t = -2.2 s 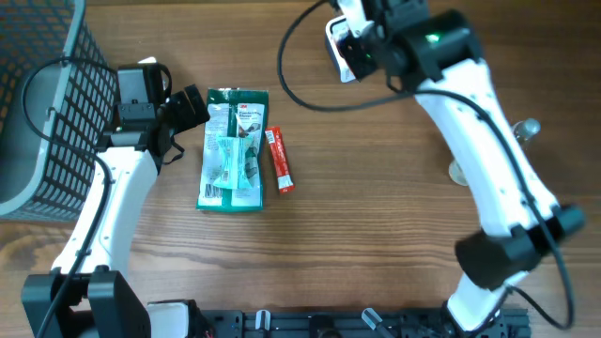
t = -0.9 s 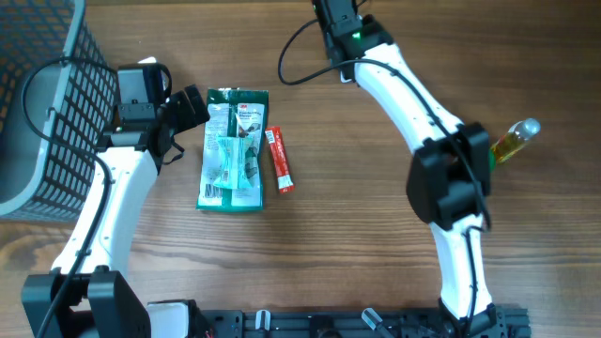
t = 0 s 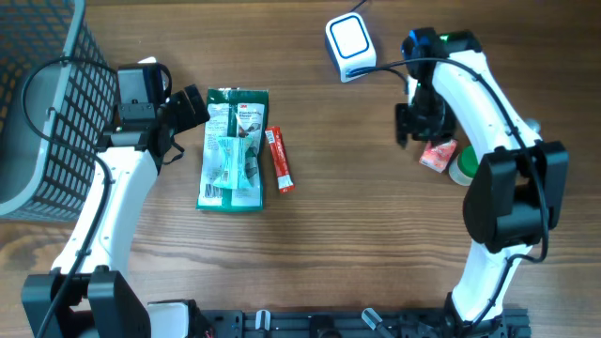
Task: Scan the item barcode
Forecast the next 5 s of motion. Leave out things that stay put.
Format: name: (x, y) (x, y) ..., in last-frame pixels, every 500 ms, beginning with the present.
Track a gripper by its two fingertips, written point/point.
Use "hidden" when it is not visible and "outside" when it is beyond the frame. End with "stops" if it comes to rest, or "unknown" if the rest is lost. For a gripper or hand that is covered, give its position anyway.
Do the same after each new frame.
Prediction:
robot's right gripper: (398, 148)/(422, 147) (295, 178)/(313, 171) (282, 175)/(300, 169) (276, 165)/(292, 159) (277, 163)/(293, 157) (287, 175)/(300, 171) (282, 178)/(295, 174) stops

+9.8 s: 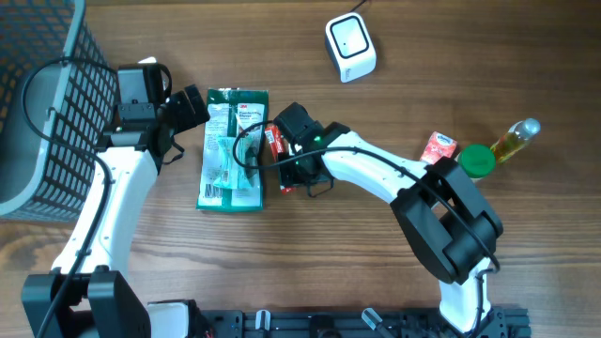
red stick sachet: (279, 160) (302, 126) (322, 90) (342, 54) (362, 18) (368, 36) (374, 54) (376, 124) (382, 163) (388, 168) (408, 169)
robot's right gripper: (285, 179)/(291, 179) (313, 150)/(314, 150) (347, 123)/(348, 122) (367, 32)/(367, 31) (384, 31)/(385, 30) (386, 60)/(386, 59) (390, 71)/(390, 70) (390, 149)/(390, 149) (380, 180)/(393, 178) (372, 152)/(372, 152) (397, 163)/(397, 163)

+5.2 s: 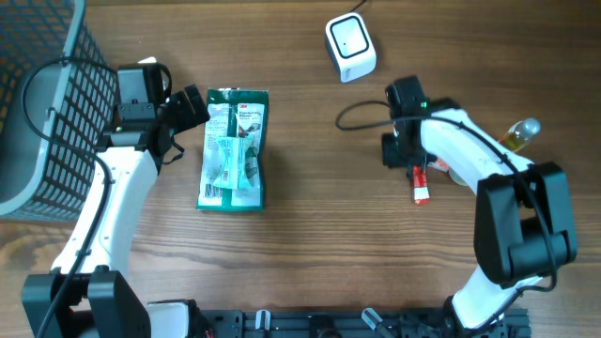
small light teal packet: (233, 162) (233, 162) (233, 162) (237, 153) (268, 147) (302, 153) (306, 156) stops
robot's right gripper: (394, 160)/(406, 159) (254, 138)/(272, 134) (235, 162)/(252, 159) (241, 159)/(241, 159) (300, 131)/(300, 131) (300, 148)/(317, 148) (304, 158)/(304, 158) (299, 170)/(301, 170) (292, 126)/(296, 125) (290, 139)/(296, 138) (294, 140)/(302, 139)

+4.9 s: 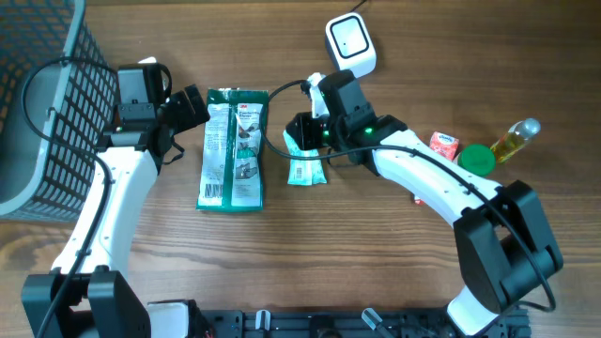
robot's right gripper: (289, 130)/(297, 128) (289, 167)/(297, 166) (278, 158)/(288, 156) (278, 159)/(288, 157) (286, 163)/(292, 162) (284, 174)/(291, 173) (283, 164)/(285, 164) (277, 172)/(282, 172) (305, 130)/(320, 128) (339, 152)/(357, 152) (339, 151)/(348, 152)

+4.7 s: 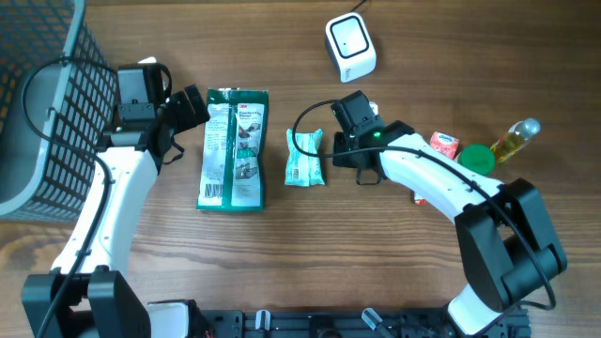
small light teal packet: (304, 158) (304, 158) (292, 161) (293, 160) (294, 159) (295, 159) (296, 158) (305, 140) (324, 101) (344, 61) (356, 38)
robot's right gripper: (341, 151)/(357, 153) (340, 157)/(348, 158) (290, 198)/(302, 199) (329, 136)/(343, 138) (313, 150)/(328, 153) (307, 153)/(322, 156) (310, 158)/(318, 160) (314, 144)/(315, 144) (316, 142)/(316, 142) (362, 64)/(363, 63) (379, 18)/(380, 18)

